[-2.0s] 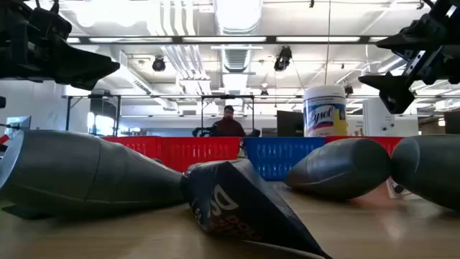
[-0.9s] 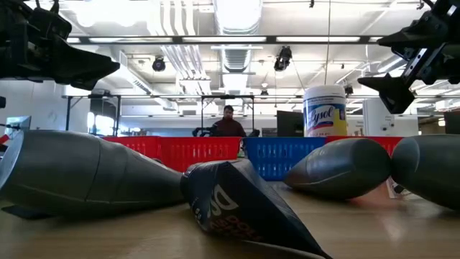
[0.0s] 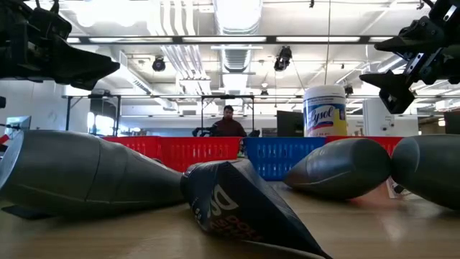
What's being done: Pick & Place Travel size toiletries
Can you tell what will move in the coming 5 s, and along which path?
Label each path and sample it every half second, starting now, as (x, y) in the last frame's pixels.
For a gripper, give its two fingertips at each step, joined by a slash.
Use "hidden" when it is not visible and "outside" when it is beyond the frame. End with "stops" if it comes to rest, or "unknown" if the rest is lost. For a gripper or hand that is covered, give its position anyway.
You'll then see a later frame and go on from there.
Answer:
robot's right gripper: (374, 50)/(360, 79) (373, 52)/(361, 77) (374, 50)/(360, 78) (375, 48)/(359, 80) (377, 45)/(358, 83) (376, 45)/(358, 83) (368, 44)/(361, 83) (363, 28)/(355, 61) outside/(375, 33) (420, 66)/(447, 96) outside

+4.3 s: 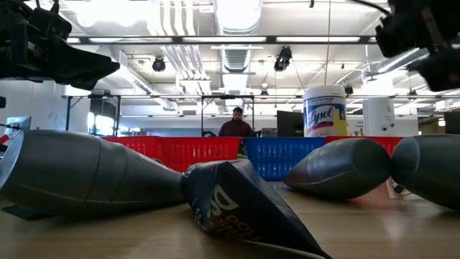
robot's right gripper: (392, 37)/(413, 75) (439, 97)/outside outside outside outside outside (361, 80)/(377, 92) (322, 111)/(337, 118) (320, 138)/(342, 143) (334, 98)/(357, 111) (367, 111)/(382, 123)

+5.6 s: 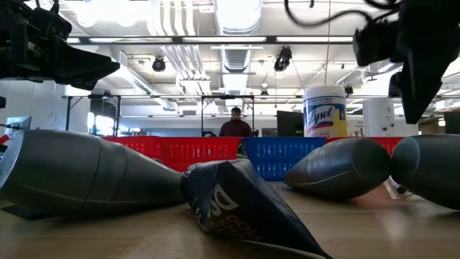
light green bottle: hidden hidden hidden hidden hidden hidden hidden (321, 70) (294, 94) hidden hidden
robot's right gripper: (421, 100)/(412, 123) (422, 79)/(421, 115) (421, 86)/(445, 115) outside outside outside outside (372, 58)/(394, 78) (280, 94)/(295, 109) (266, 124)/(289, 139) (249, 67)/(273, 93)

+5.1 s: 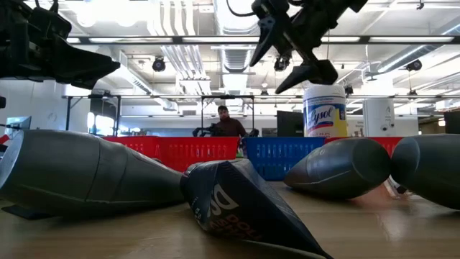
robot's left gripper: (119, 68)/(111, 63) (113, 18)/outside (125, 55)/(124, 38) (109, 90)/(114, 73) (104, 115)/(106, 101) outside/(7, 111) outside outside outside outside outside
robot's right gripper: (252, 66)/(276, 93) (261, 70)/(289, 98) (265, 66)/(289, 94) (265, 68)/(290, 97) (272, 76)/(293, 100) (274, 77)/(293, 100) (271, 78)/(293, 103) (308, 89)/(337, 110) (316, 73)/(332, 94) (323, 63)/(332, 84) (319, 65)/(330, 84)

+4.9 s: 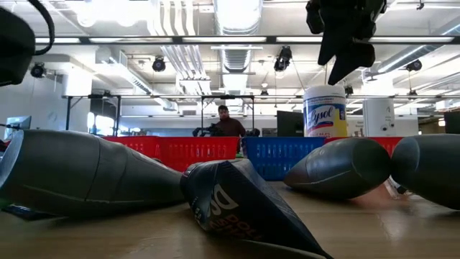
green bottle: hidden hidden hidden hidden hidden hidden hidden hidden (93, 13) (173, 35) (207, 44)
dark gray tapered bottle: (85, 175) (85, 175) (85, 175) (85, 175) (85, 175) (85, 175) (85, 175) (87, 175) (108, 176) (114, 176) (114, 176)
robot's left gripper: outside outside outside outside outside outside outside outside (77, 51)/(93, 27) (168, 60)/(174, 53) (224, 58)/(230, 54)
robot's right gripper: (321, 66)/(330, 84) (307, 58)/(321, 81) (306, 60)/(320, 81) (306, 62)/(319, 81) (307, 62)/(319, 82) (308, 64)/(319, 81) (310, 67)/(321, 86) (315, 76)/(325, 91) (301, 39)/(303, 68) (296, 6)/(298, 47) (282, 20)/(295, 59)

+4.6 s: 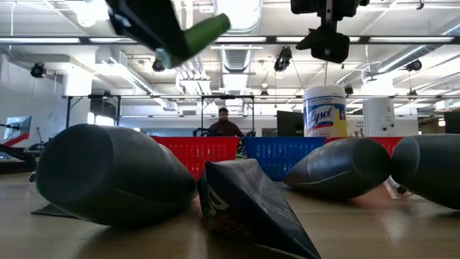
green bottle: (193, 41) (211, 45) (229, 48) (247, 52) (252, 58) (256, 62) (255, 64) (256, 64) (257, 65) (259, 68) (282, 99)
robot's left gripper: (186, 62)/(191, 56) (229, 56)/(235, 53) (237, 60)/(243, 59) (237, 74)/(242, 73) (242, 81)/(249, 81) (249, 80)/(257, 78) (246, 84)/(253, 82) (246, 85)/(253, 83) (247, 85)/(253, 82) (246, 86)/(255, 82) (222, 93)/(234, 89)
robot's right gripper: (295, 6)/(298, 47) (279, 22)/(294, 61) (267, 29)/(286, 68) (279, 53)/(299, 81) (262, 30)/(283, 69) (258, 34)/(278, 72) (253, 46)/(270, 76) (253, 50)/(270, 78) (254, 54)/(266, 75) (258, 60)/(264, 72) (279, 93)/(286, 99)

